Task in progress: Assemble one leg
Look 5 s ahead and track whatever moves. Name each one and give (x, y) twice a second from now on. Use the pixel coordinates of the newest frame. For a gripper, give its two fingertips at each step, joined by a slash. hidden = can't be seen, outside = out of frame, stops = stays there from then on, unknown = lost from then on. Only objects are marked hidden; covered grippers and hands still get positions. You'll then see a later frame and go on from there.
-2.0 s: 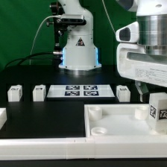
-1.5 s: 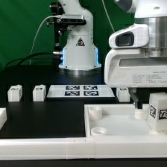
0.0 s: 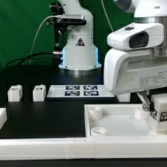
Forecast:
white table leg with tags: (160, 115) (159, 115) (158, 114) (157, 114) (159, 114) stops
gripper: (152, 110)/(166, 108) (151, 109)/outside (154, 107)/outside (159, 106)/(166, 112) (158, 104)/outside (156, 103)/outside (149, 105)/outside (146, 108)/outside (145, 111)/outside (154, 110)/outside (153, 109)/outside

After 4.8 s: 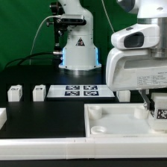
gripper: (154, 110)/outside (153, 108)/outside (159, 107)/outside (165, 106)/outside (165, 104)/outside (160, 103)/outside (152, 105)/outside (145, 109)/outside (151, 110)/outside (152, 110)/outside (155, 108)/outside

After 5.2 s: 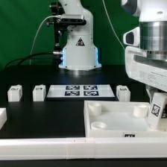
white table leg with tags: (159, 112) (159, 112) (158, 113) (158, 113) (158, 113) (158, 113) (158, 113) (157, 113) (157, 113) (158, 112) (156, 112)
gripper: (158, 108)/outside (162, 107)/(166, 113) (161, 105)/outside (156, 105)/outside (147, 108)/outside (142, 111)/outside (145, 111)/outside (151, 111)/(166, 111) (153, 110)/outside (157, 109)/(165, 114) (159, 109)/(161, 114)

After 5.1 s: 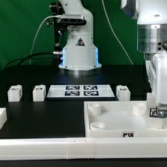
gripper: (159, 108)/(162, 115) (158, 105)/(166, 118) (149, 107)/outside (143, 109)/outside (140, 112)/outside (147, 112)/(166, 112) (149, 112)/(164, 112) (149, 110)/(162, 114) (152, 109)/(159, 115) (154, 109)/(155, 114) (154, 107)/(155, 117)

